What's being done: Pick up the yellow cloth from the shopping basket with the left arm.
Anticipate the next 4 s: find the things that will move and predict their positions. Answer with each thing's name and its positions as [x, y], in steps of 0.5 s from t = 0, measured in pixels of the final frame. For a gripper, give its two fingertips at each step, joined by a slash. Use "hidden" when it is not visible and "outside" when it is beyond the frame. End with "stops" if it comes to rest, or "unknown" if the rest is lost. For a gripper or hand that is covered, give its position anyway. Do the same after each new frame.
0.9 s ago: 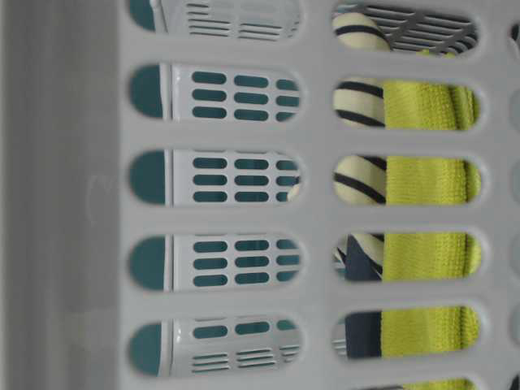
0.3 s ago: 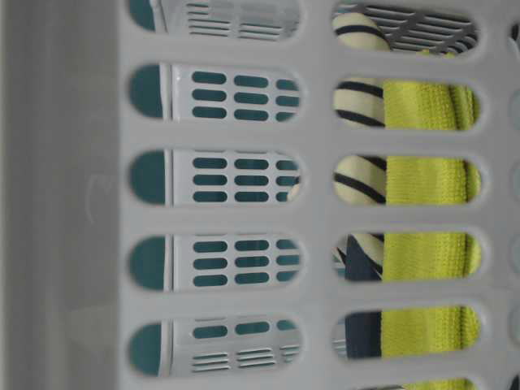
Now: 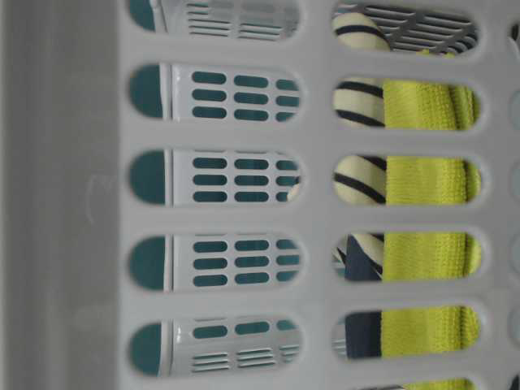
yellow cloth: [431, 225] [431, 225] [431, 227] [410, 224] hidden hidden hidden hidden hidden
black robot gripper: outside [269, 196]/[294, 221] [398, 205]/[441, 230] [381, 209]/[402, 227] outside outside outside outside outside

